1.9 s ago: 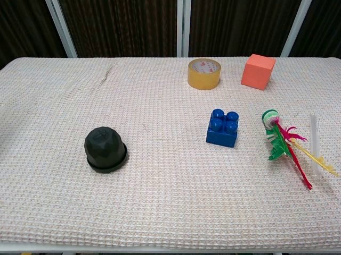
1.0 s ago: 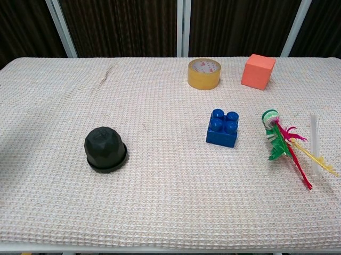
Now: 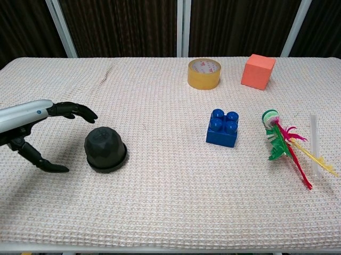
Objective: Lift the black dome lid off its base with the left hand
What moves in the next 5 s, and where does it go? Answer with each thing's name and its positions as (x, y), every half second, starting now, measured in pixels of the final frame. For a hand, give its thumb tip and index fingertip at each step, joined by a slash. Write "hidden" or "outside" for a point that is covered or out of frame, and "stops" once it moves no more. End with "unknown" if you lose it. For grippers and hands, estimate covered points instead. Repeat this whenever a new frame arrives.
black dome lid: (105, 148) (105, 148) (105, 148) (105, 148) (105, 148) (105, 148) (105, 141) (104, 122) (113, 63) (116, 43) (114, 51)
black round base: (107, 157) (107, 157) (107, 157) (107, 157) (107, 157) (107, 157) (108, 150) (107, 132) (116, 76) (119, 57) (117, 64)
left robot hand: (68, 171)/(94, 122) (84, 172)/(109, 124) (93, 174)/(118, 126) (98, 175)/(121, 128) (100, 176)/(124, 129) (104, 172)/(125, 130) (105, 165)/(122, 127) (104, 146)/(120, 112) (112, 91)/(129, 53) (115, 70)/(130, 33) (112, 76)/(127, 41)

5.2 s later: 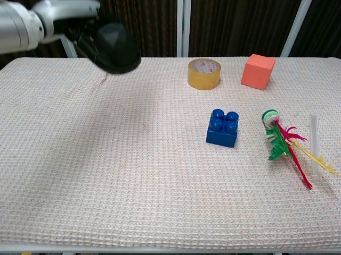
black dome lid: (117, 45) (118, 67) (141, 56) (131, 54) (151, 75) (139, 69) (124, 58) (98, 39) (103, 38) (137, 81) (112, 88)
black round base: (120, 58) (120, 80) (142, 68) (133, 66) (153, 86) (141, 80) (125, 69) (99, 51) (105, 50) (140, 92) (114, 97)
left robot hand: (113, 71)/(129, 35) (117, 91)/(129, 56) (137, 79)/(151, 44) (127, 77)/(141, 42) (148, 98)/(161, 60) (135, 92)/(151, 56) (120, 80)/(134, 45) (94, 60)/(107, 29) (101, 60)/(114, 29) (133, 105)/(148, 66) (110, 107)/(120, 74)

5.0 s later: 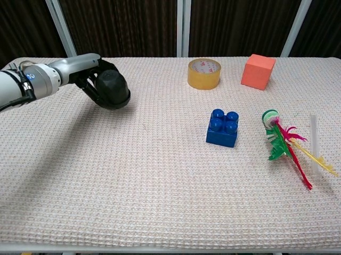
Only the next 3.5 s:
black dome lid: (112, 88) (108, 102) (108, 103) (108, 102) (108, 96) (95, 75) (72, 85) (72, 88)
black round base: (114, 97) (110, 111) stops
left robot hand: (110, 107)/(120, 74) (106, 121)/(116, 89) (106, 117)/(120, 87) (106, 111)/(119, 83) (106, 101)/(117, 76) (93, 82)/(103, 54) (68, 86)/(76, 58) (62, 65)/(69, 25)

